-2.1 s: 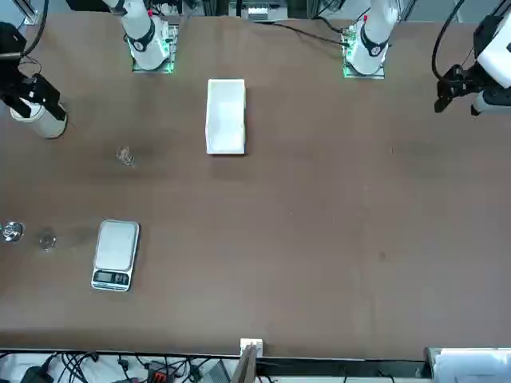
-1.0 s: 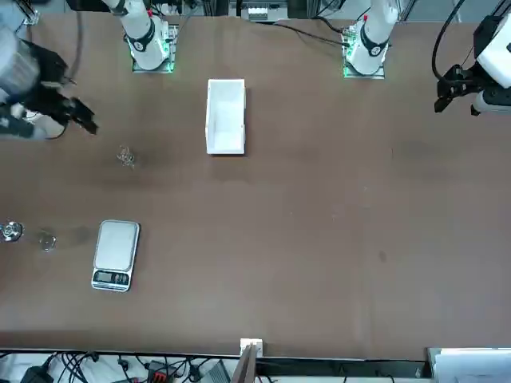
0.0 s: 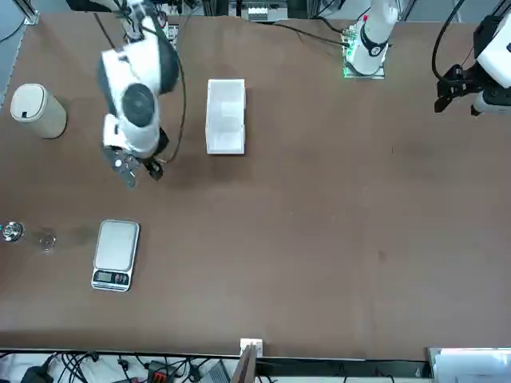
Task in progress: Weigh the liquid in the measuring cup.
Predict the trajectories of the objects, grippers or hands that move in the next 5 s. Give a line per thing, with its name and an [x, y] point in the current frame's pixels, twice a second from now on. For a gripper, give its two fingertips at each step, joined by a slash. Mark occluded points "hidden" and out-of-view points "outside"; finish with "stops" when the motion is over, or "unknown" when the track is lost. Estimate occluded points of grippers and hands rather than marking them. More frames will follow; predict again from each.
left gripper: [157, 178]/[137, 162] [160, 189]/[145, 172] [157, 196]/[147, 178] [149, 192]/[143, 174] [138, 182]/[136, 165] [127, 174]/[130, 155] [121, 172]/[127, 150] [119, 170]/[126, 148] [118, 168]/[125, 146] [116, 165]/[123, 145] [115, 164]/[121, 146]

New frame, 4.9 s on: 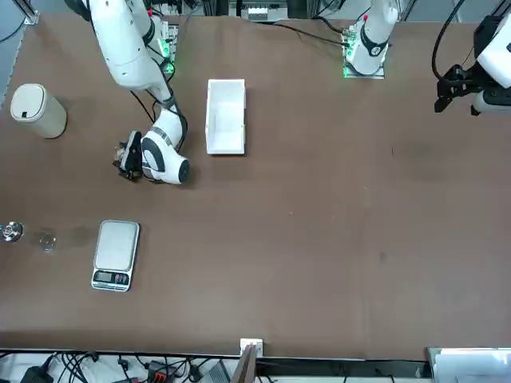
small clear glass measuring cup: [122, 155] [120, 161] [117, 175] [105, 217] [107, 243] [112, 249] stops
left gripper: [115, 164]/[121, 146] [114, 173]/[119, 154] [111, 189]/[114, 169] [102, 231]/[101, 209] [106, 256]/[101, 235] [109, 261]/[104, 238] [127, 256]/[117, 230] [125, 236]/[107, 216] [123, 215]/[97, 202] [109, 191]/[75, 184] [71, 158]/[35, 152]

